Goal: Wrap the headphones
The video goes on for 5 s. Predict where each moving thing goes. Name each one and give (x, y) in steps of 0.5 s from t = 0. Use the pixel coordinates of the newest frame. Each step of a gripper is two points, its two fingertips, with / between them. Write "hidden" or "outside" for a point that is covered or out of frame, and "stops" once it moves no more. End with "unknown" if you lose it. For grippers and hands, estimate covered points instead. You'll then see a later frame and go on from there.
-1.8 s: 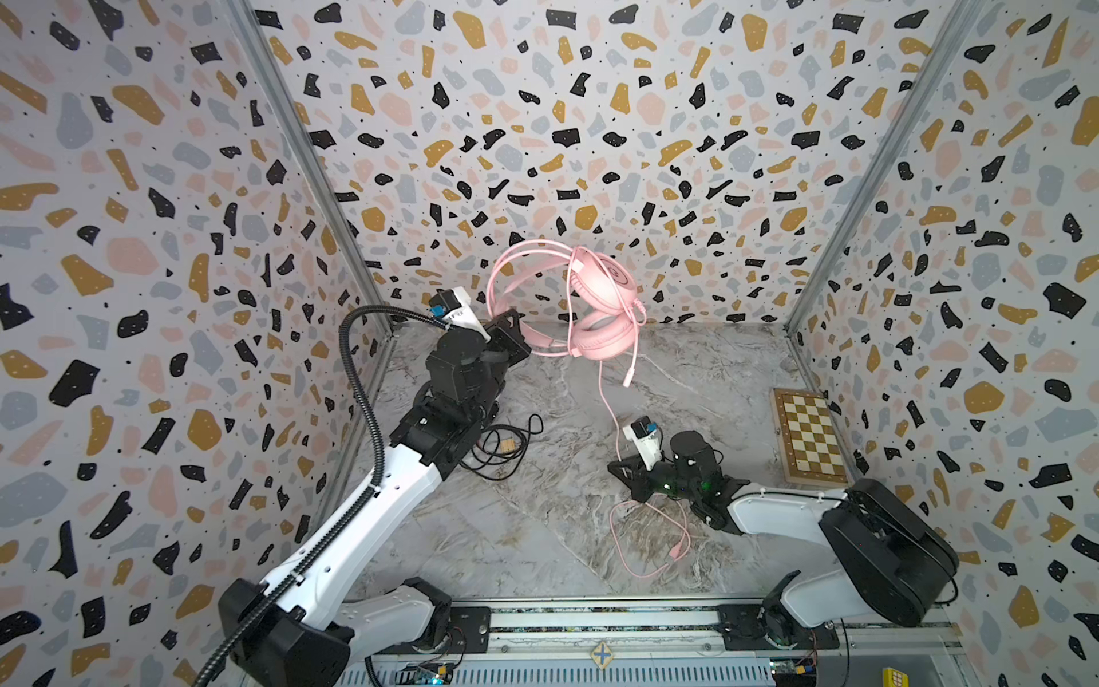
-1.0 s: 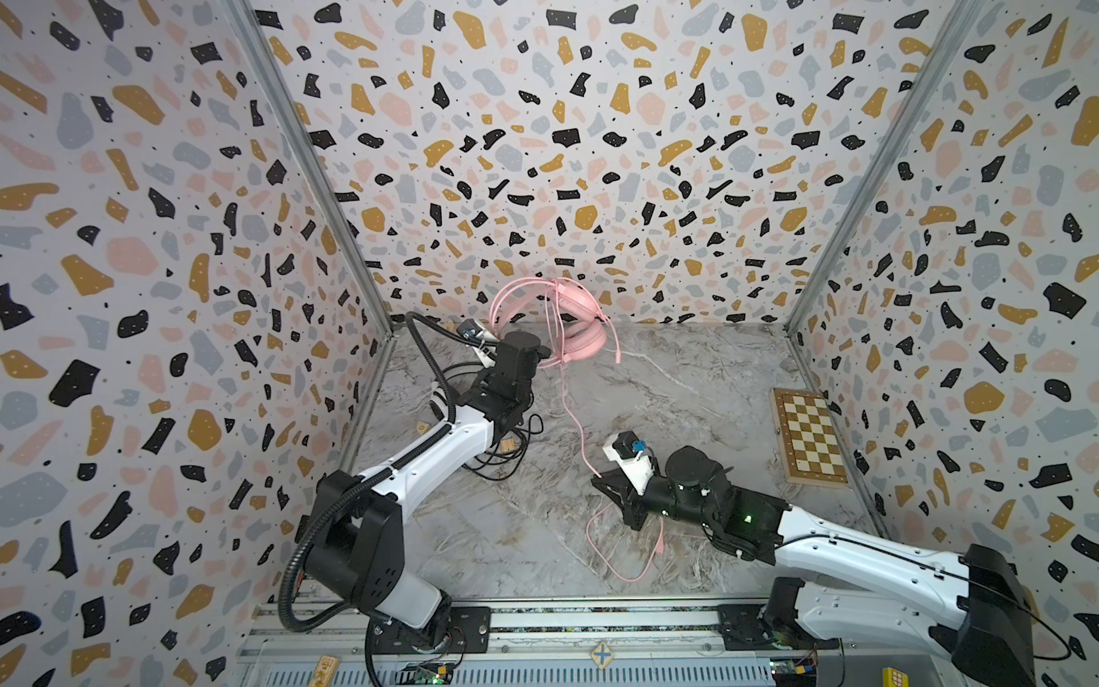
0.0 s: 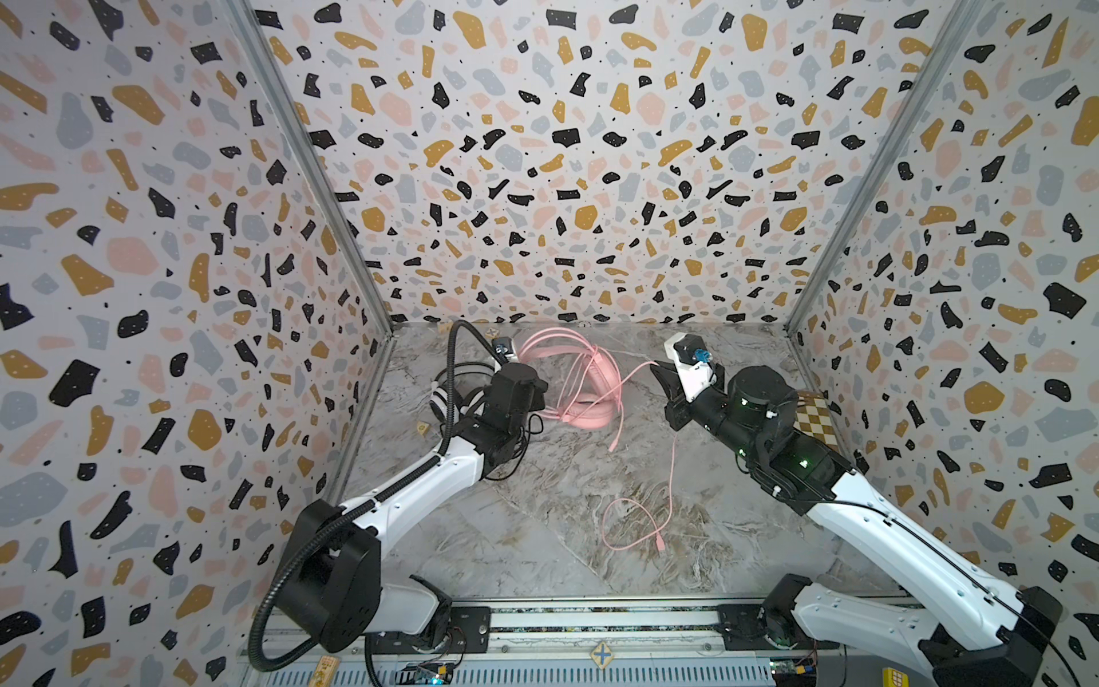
pink headphones: (572, 380) (586, 384) (599, 388) (613, 392) (604, 366) (588, 333) (573, 308) (553, 297) (537, 305) (548, 340) (574, 377)
robot's left gripper: (518, 374)/(520, 374) (546, 390)/(549, 390) (555, 388)/(557, 388) (561, 366)/(564, 366) (566, 353)/(567, 353) (540, 312)/(541, 312) (517, 305)/(519, 304) (504, 305)/(506, 304) (481, 324)/(482, 322) (490, 351)/(492, 349) (520, 378)/(523, 378)
robot's right gripper: (651, 367)/(653, 366) (657, 353)/(658, 352) (645, 375)/(652, 370) (622, 404)/(628, 399) (611, 423)/(616, 419) (611, 446)/(617, 442) (616, 447)/(621, 443) (610, 456)/(610, 456) (584, 463)/(585, 462) (625, 415)/(626, 414) (648, 365)/(649, 364)

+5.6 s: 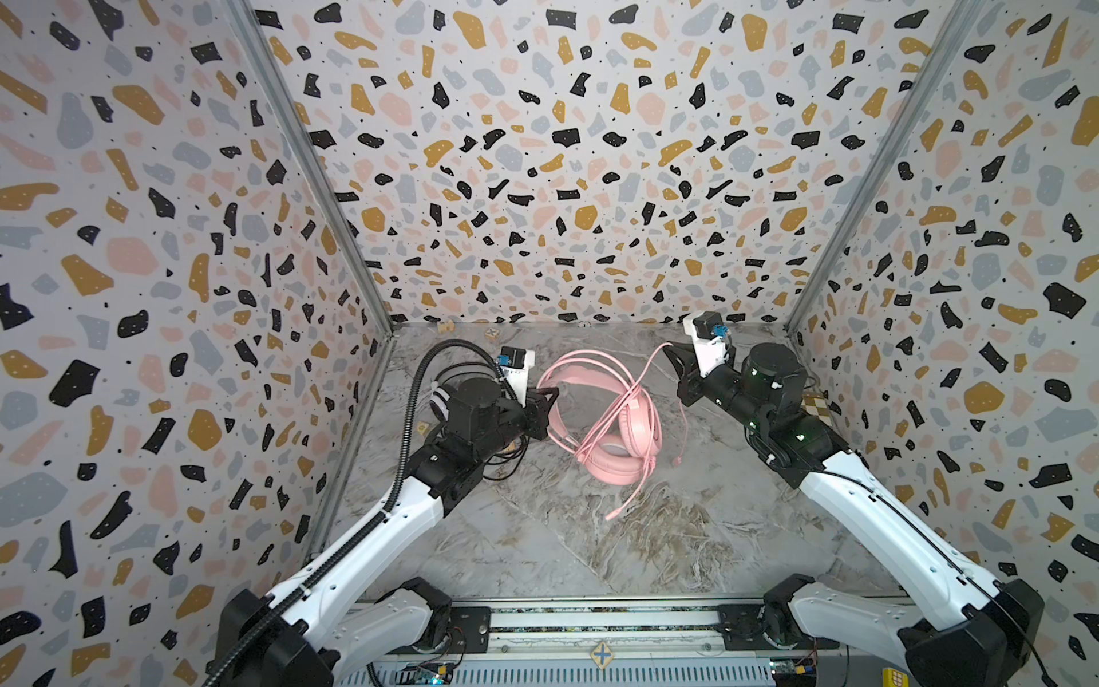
pink headphones: (604, 421) (618, 416) (604, 392) (606, 385) (604, 376) (603, 366) (601, 356) (561, 338) (572, 357) (567, 380) (570, 393)
robot's left gripper: (556, 391)/(558, 391) (570, 387)/(571, 387) (556, 374)/(558, 373) (556, 366)/(558, 365) (554, 359)/(556, 358) (552, 351)/(554, 350) (550, 344)/(551, 343) (505, 356)/(507, 354) (513, 367)/(515, 366) (508, 378)/(511, 377) (516, 378)/(518, 378)
robot's right gripper: (664, 347)/(666, 346) (646, 393)/(654, 388) (639, 418)/(647, 413) (620, 430)/(629, 423) (603, 434)/(610, 428) (603, 444)/(607, 440) (599, 446)/(600, 446) (583, 461)/(584, 460) (584, 429)/(585, 428) (595, 414)/(596, 412) (596, 409)/(597, 408)

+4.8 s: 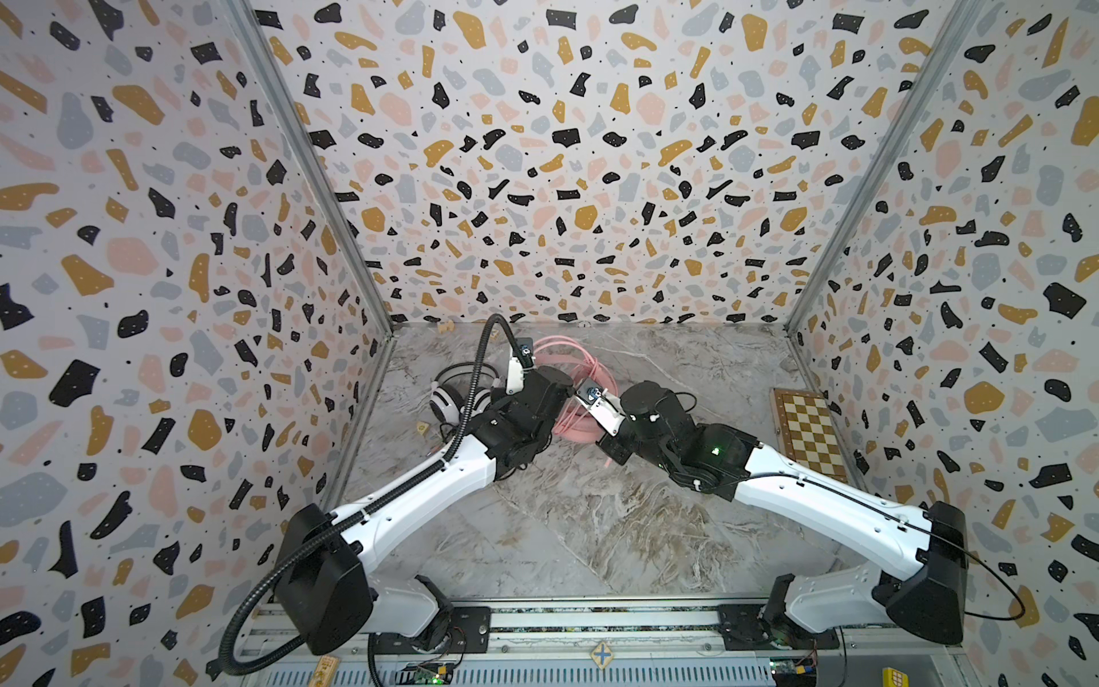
pink headphones: (568, 390) (574, 397) (582, 412) (587, 441) (591, 470) (580, 468) (569, 457) (565, 456) (564, 458) (567, 472) (571, 477)
robot's left gripper: (511, 379)/(514, 378) (526, 381)/(528, 381) (539, 392)/(542, 393) (546, 420)/(549, 421) (556, 436)/(558, 437) (536, 434)/(538, 434) (525, 428)/(527, 428) (524, 427)/(526, 427) (521, 427)/(524, 428) (524, 442)/(526, 443) (530, 445)/(532, 445)
robot's right gripper: (593, 412)/(594, 411) (605, 404)/(607, 402) (613, 394)/(615, 392) (633, 369)/(641, 363) (636, 393)/(644, 388) (636, 465)/(656, 451) (619, 511)/(632, 491) (605, 522)/(612, 508) (604, 500)/(606, 498) (598, 450)/(600, 447) (601, 441)/(604, 439)

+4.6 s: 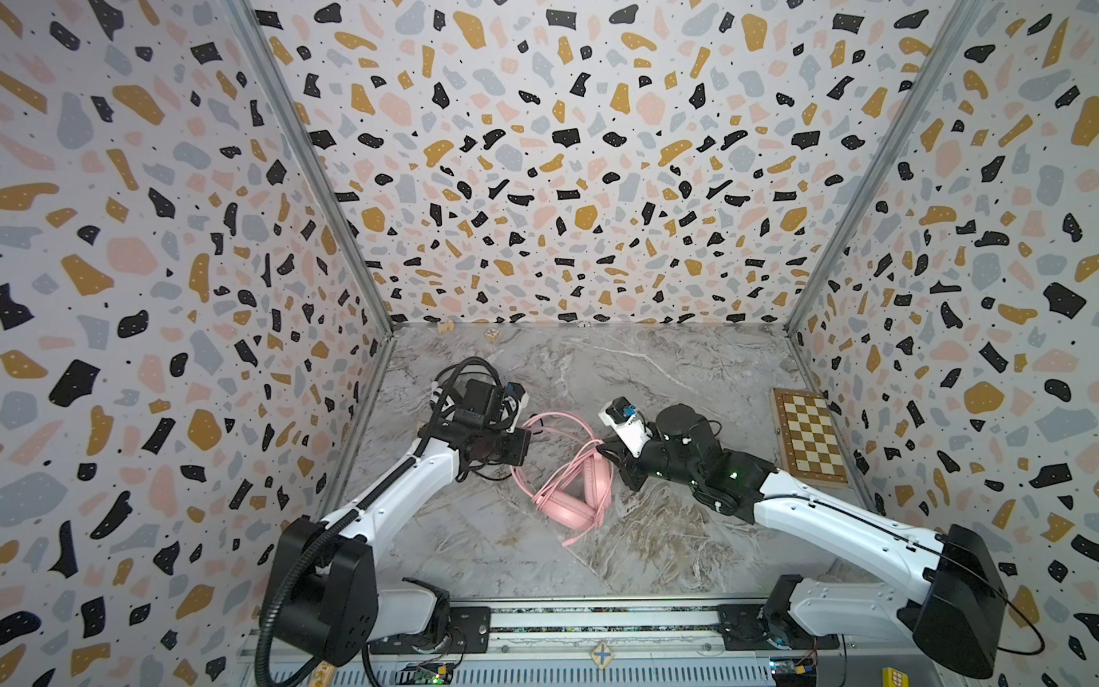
pink headphones: (568, 476) (571, 477) (572, 480) (579, 454) (594, 416) (640, 361) (665, 357) (671, 369) (673, 368) (667, 368) (661, 369)
robot's left gripper: (526, 446)/(528, 447) (530, 445)/(533, 446) (532, 448)/(534, 448) (533, 444)/(535, 444) (550, 405)/(552, 405) (606, 353)/(608, 353) (623, 365)/(624, 364) (631, 377)/(635, 375) (627, 366)/(644, 358) (579, 366)/(603, 362) (479, 401)/(510, 399)
robot's right gripper: (597, 447)/(599, 444) (604, 439)/(607, 436) (610, 441)/(624, 429) (630, 450)/(645, 440) (642, 466)/(658, 459) (654, 469)/(670, 463) (659, 467)/(676, 462) (662, 467)/(678, 462) (664, 470)/(679, 465) (659, 474)/(674, 469) (642, 481)/(656, 475)

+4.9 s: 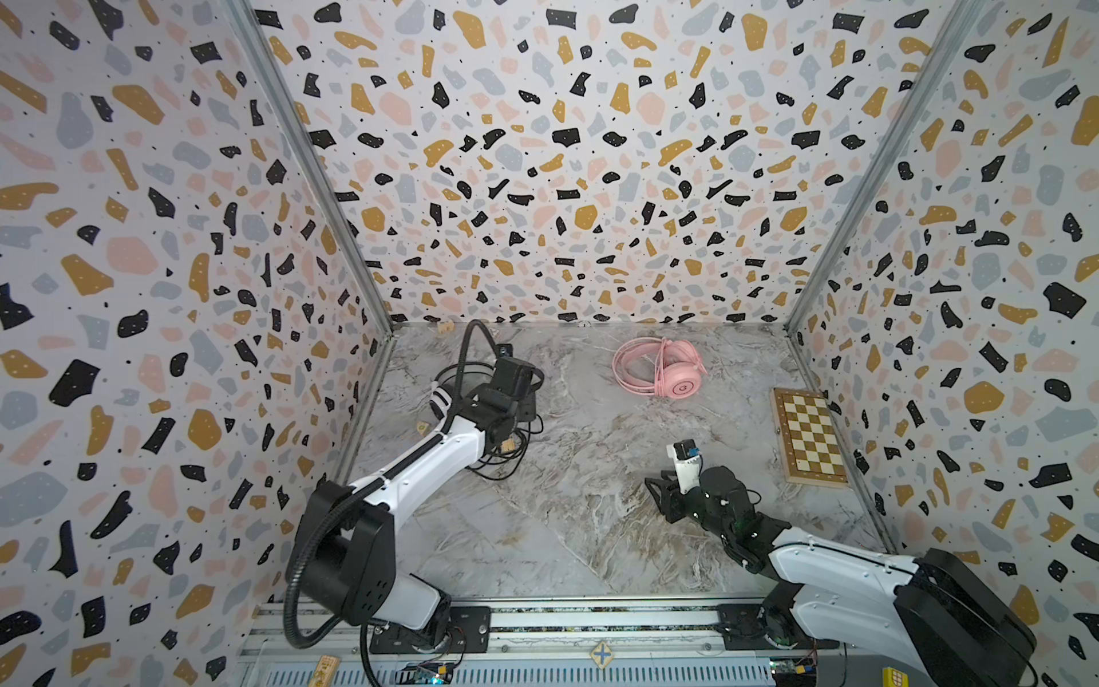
white and black headphones: (465, 400) (465, 400) (482, 409) (539, 440) (548, 445) (546, 445) (544, 445) (547, 443) (566, 433) (531, 406) (530, 403)
robot's left gripper: (496, 395)/(527, 394) (434, 376)/(465, 369) (443, 394)/(465, 387) (495, 410)/(519, 402) (534, 366)/(558, 375) (535, 390)/(555, 403) (537, 393)/(554, 404) (542, 394)/(562, 406) (544, 403)/(552, 408) (490, 404)/(494, 403) (475, 410)/(508, 391)
robot's right gripper: (644, 480)/(659, 474) (628, 484)/(643, 476) stops

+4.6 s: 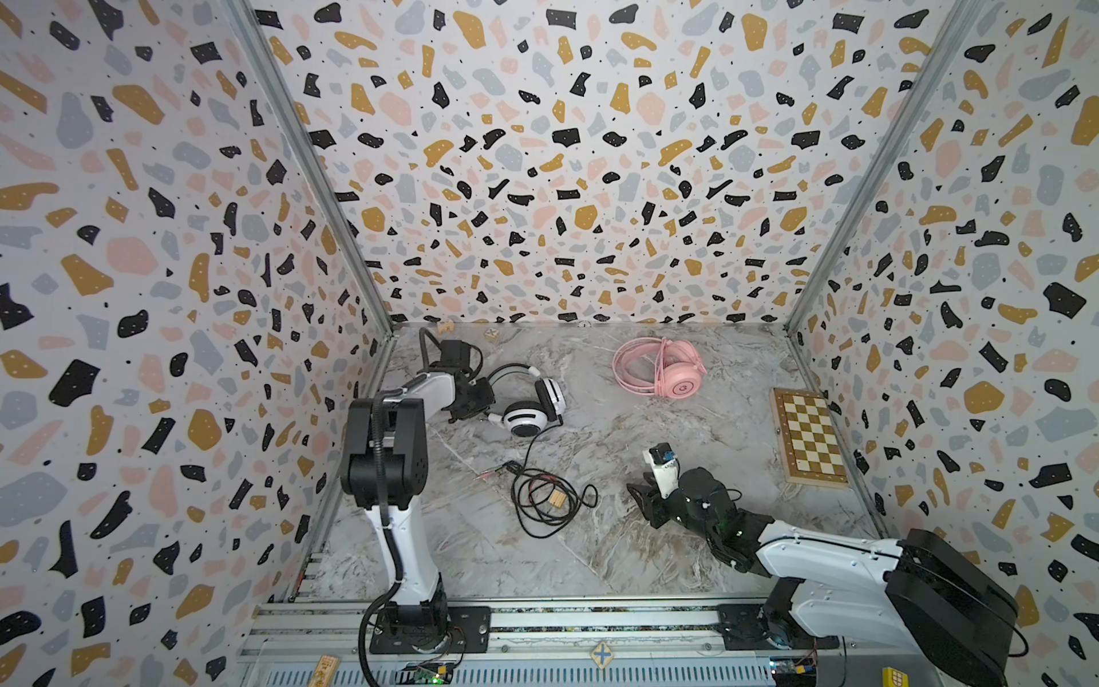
white and black headphones: (525, 402) (531, 404) (537, 405) (543, 407) (544, 404) (539, 383) (541, 392) stops
robot's left gripper: (487, 407)/(492, 405) (470, 397)/(504, 378) (489, 405)/(516, 398) (501, 408)/(505, 407) (500, 404)/(501, 403) (490, 388)/(491, 387) (494, 400)/(495, 399) stops
robot's right gripper: (626, 486)/(640, 477) (626, 487)/(641, 479) (625, 488)/(640, 479) (626, 487)/(640, 478) (627, 486)/(642, 477) (604, 467)/(629, 453) (566, 426)/(583, 421) (553, 415)/(567, 411) (550, 412)/(567, 411) (545, 409)/(560, 409) (555, 419)/(568, 417)

